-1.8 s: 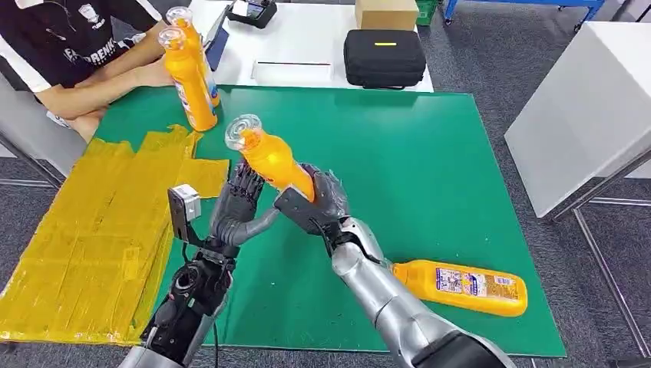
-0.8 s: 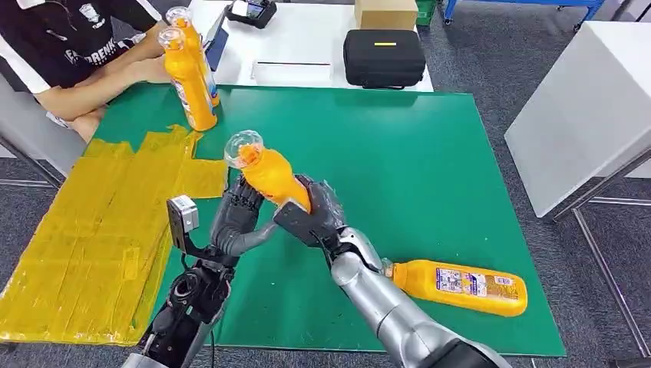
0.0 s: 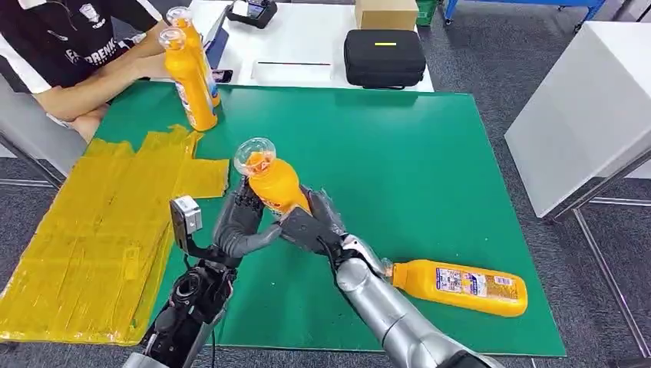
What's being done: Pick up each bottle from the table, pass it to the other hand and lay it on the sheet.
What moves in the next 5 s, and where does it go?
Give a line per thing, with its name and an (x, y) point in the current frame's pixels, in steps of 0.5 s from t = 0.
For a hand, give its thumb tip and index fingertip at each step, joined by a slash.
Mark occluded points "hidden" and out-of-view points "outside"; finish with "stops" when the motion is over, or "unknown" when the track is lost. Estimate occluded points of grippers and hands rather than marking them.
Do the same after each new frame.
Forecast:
orange detergent bottle: (276, 185) (267, 190) (270, 189) (269, 193) (266, 195) (255, 194) (244, 193) (209, 168) (163, 173) (175, 206) (151, 201)
left robot hand: (280, 229)/(258, 173) (279, 216)/(254, 177) (283, 214)/(260, 180) (283, 217)/(262, 184) (283, 217)/(260, 185) (274, 207)/(247, 179) (264, 197)/(234, 173) (209, 193)/(189, 152) (200, 177)/(179, 139) (201, 222)/(208, 190) (178, 216)/(180, 183)
right robot hand: (279, 216)/(302, 187) (267, 236)/(295, 197) (270, 235)/(298, 195) (270, 239)/(297, 199) (268, 243)/(296, 198) (263, 247)/(290, 185) (257, 252)/(284, 173) (285, 240)/(328, 158) (314, 228)/(367, 149) (329, 221)/(383, 145) (332, 224)/(386, 150)
human hand on the left: (166, 56)/(181, 67) (166, 60)/(181, 73) (166, 61)/(181, 74) (166, 59)/(181, 73) (166, 61)/(181, 75) (167, 63)/(182, 76) stops

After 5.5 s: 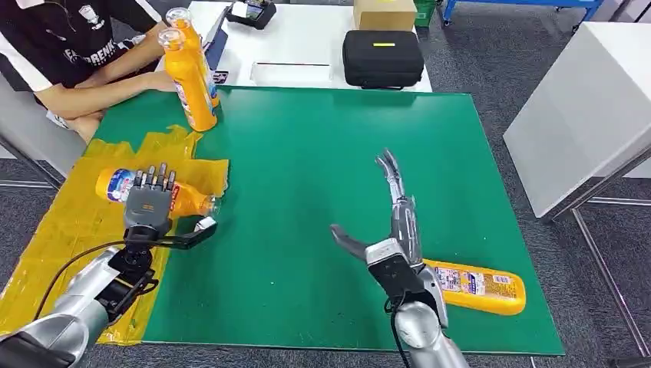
orange detergent bottle: (156, 192) (159, 190) (158, 192) (156, 195) (159, 182) (148, 165) (107, 75) (137, 66) (161, 58) stops
orange detergent bottle: (457, 286) (457, 286) (457, 286) (455, 284) (454, 277) (454, 276) (455, 275) (439, 256) (424, 232) (407, 191) (382, 161)
left robot hand: (183, 212)/(173, 170) (187, 209)/(160, 160) (203, 203)/(203, 159) (220, 216)/(234, 158) (254, 224)/(244, 159) (268, 226)/(246, 158) (272, 226)/(250, 158) (274, 226)/(254, 159) (279, 226)/(260, 161) (292, 225)/(277, 161) (302, 221)/(294, 156)
right robot hand: (332, 226)/(384, 150) (329, 231)/(375, 153) (361, 267)/(372, 200) (420, 291)/(427, 223) (455, 293)/(462, 234) (465, 301)/(470, 252) (470, 297)/(477, 256) (453, 283)/(464, 244) (435, 265)/(451, 227) (410, 229)/(435, 195) (375, 202)/(408, 169)
human hand on the left: (169, 71)/(183, 84) (167, 67)/(182, 80) (163, 59)/(171, 81) (147, 143)/(136, 162) (140, 148)/(124, 163) (144, 138)/(131, 163) (140, 83)/(154, 77) (156, 80)/(169, 86) (166, 81)/(178, 96) (154, 88)/(160, 97) (148, 58)/(160, 72)
human hand on the right: (81, 83)/(71, 94) (81, 83)/(71, 94) (79, 85)/(73, 96) (77, 89)/(83, 100) (76, 89)/(85, 101) (77, 89)/(85, 101) (79, 89)/(85, 101) (79, 89)/(85, 100) (78, 88)/(85, 100) (78, 88)/(85, 100) outside

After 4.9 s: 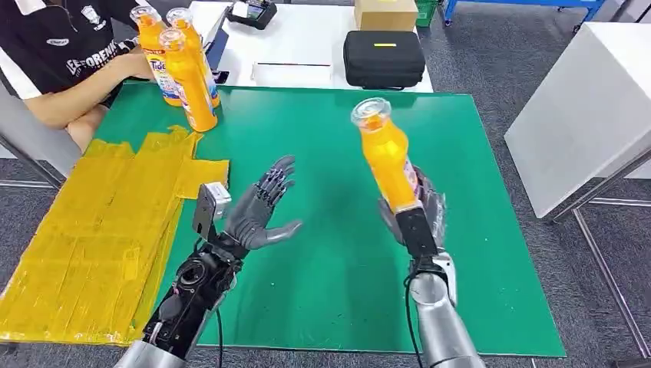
orange detergent bottle: (390, 161) (352, 162) (298, 179) (278, 187) (272, 187) (270, 187) (243, 183) (210, 179) (193, 179) (179, 180) (165, 181)
left robot hand: (302, 222)/(293, 157) (303, 219)/(296, 153) (302, 214)/(292, 149) (300, 212)/(292, 148) (298, 211)/(297, 157) (297, 209)/(290, 169) (269, 203)/(261, 163) (233, 197)/(227, 152) (218, 197)/(208, 150) (208, 200)/(192, 149) (197, 203)/(176, 149)
right robot hand: (381, 201)/(415, 169) (350, 204)/(379, 168) (301, 225)/(323, 180) (282, 233)/(304, 185) (276, 233)/(297, 183) (274, 234)/(295, 184) (294, 229)/(327, 169) (318, 222)/(367, 151) (328, 220)/(382, 146) (333, 218)/(391, 144) (339, 217)/(399, 143)

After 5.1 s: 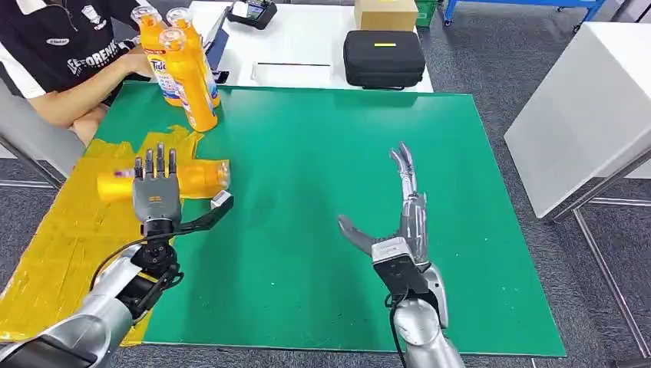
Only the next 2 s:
orange detergent bottle: (163, 181) (166, 144) (169, 131) (169, 131) (173, 124)
left robot hand: (195, 203)/(173, 148) (203, 200)/(187, 146) (243, 189)/(211, 139) (241, 207)/(227, 152) (222, 226)/(230, 167)
right robot hand: (340, 217)/(401, 142) (340, 216)/(403, 142) (361, 220)/(401, 150) (401, 222)/(402, 160) (410, 226)/(407, 161)
human hand on the left: (145, 55)/(158, 69) (145, 55)/(158, 69) (130, 55)/(135, 73) (166, 114)/(163, 134) (157, 106)/(154, 141)

